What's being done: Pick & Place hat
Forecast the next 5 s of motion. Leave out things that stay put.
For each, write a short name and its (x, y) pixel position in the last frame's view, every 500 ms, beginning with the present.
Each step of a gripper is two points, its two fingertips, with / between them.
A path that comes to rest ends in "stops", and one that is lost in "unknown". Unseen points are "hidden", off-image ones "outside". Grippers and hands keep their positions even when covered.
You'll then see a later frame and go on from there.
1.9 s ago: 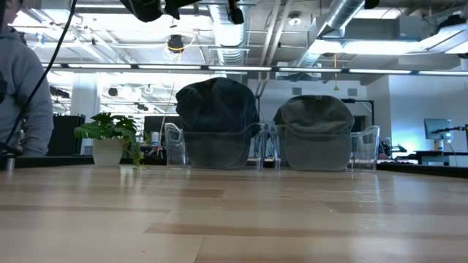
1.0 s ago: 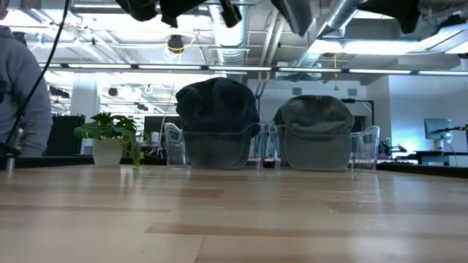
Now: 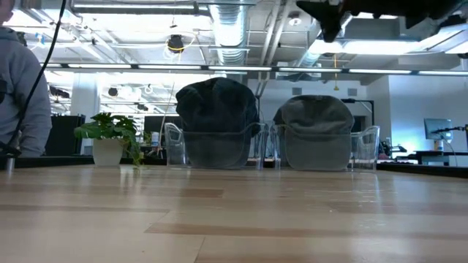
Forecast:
gray baseball cap: hidden hidden (279, 2) (285, 20) (296, 50) (307, 80) (304, 96) (303, 110) (304, 122) (305, 124) (305, 126)
robot's left gripper: outside outside outside outside (254, 8)/outside (227, 3)/outside (226, 10)/outside stops
robot's right gripper: outside/(298, 5) outside outside outside (327, 23)/(327, 24) (319, 77)/(320, 77) (309, 88)/(309, 88) (310, 112)/(310, 112) (317, 122)/(317, 124) (318, 108)/(320, 116) (329, 83)/(333, 93)

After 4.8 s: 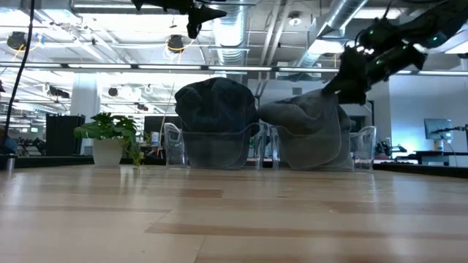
robot's left gripper: (227, 12)/outside outside outside outside outside (136, 20)/(136, 20) (127, 34)/(127, 34) (122, 41)/(122, 41) (121, 53)/(121, 53) (122, 58)/(122, 58) (122, 51)/(122, 51)
robot's right gripper: (321, 93)/(325, 103) (343, 54)/(345, 65) (341, 46)/(340, 47) (338, 34)/(338, 34) (332, 51)/(332, 51) (312, 57)/(312, 57) (308, 64)/(308, 64) stops

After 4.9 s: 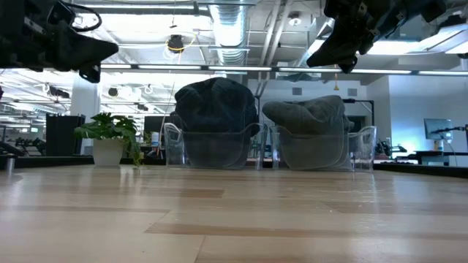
robot's right gripper: (308, 64)/(308, 64) (308, 64)/(308, 64) (312, 73)/(312, 73) (330, 104)/(330, 104) (357, 88)/(357, 88) (375, 68)/(375, 68) (376, 62)/(376, 62) stops

